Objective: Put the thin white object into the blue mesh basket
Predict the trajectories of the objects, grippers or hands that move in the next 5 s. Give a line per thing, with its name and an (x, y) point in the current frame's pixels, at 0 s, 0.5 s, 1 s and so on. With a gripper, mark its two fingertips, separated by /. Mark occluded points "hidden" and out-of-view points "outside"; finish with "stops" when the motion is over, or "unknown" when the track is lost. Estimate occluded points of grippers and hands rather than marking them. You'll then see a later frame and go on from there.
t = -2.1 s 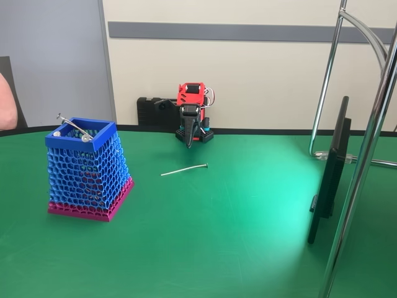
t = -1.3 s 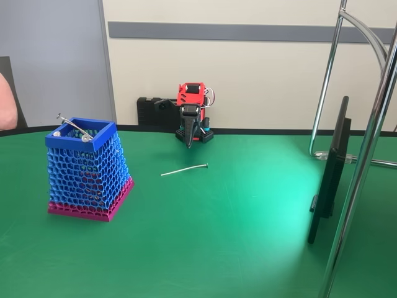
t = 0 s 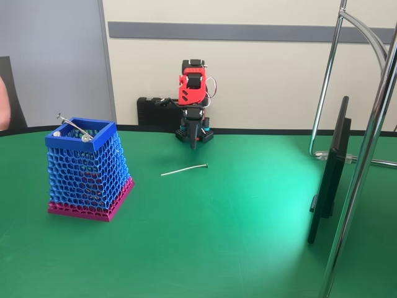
thin white stick with round head: (185, 169) (185, 169) (185, 169) (185, 169) (185, 169) (182, 164) (178, 157) (167, 135) (139, 106) (101, 107) (82, 116)
gripper: (192, 150)/(192, 150) (197, 154)/(197, 155) (197, 157)/(197, 160) (200, 160)/(200, 164) (202, 163)/(203, 167) (203, 165)/(203, 168) (201, 164)/(201, 165) (191, 143)/(191, 143) (164, 109)/(164, 108) (123, 106)/(123, 105) (89, 103)/(88, 102)

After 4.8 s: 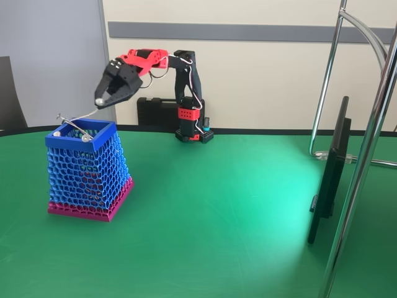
thin white stick with round head: (81, 116) (83, 117) (82, 116) (80, 113) (79, 117) (80, 132) (81, 140) stops
gripper: (97, 107)/(96, 107) (90, 100)/(90, 100) (76, 92)/(75, 92) (82, 98)/(75, 95) (75, 89)/(64, 82) (80, 79)/(73, 71) (113, 82)/(107, 73) (152, 104)/(149, 96) (177, 120)/(176, 111) (187, 136)/(187, 129) (189, 142)/(189, 139)

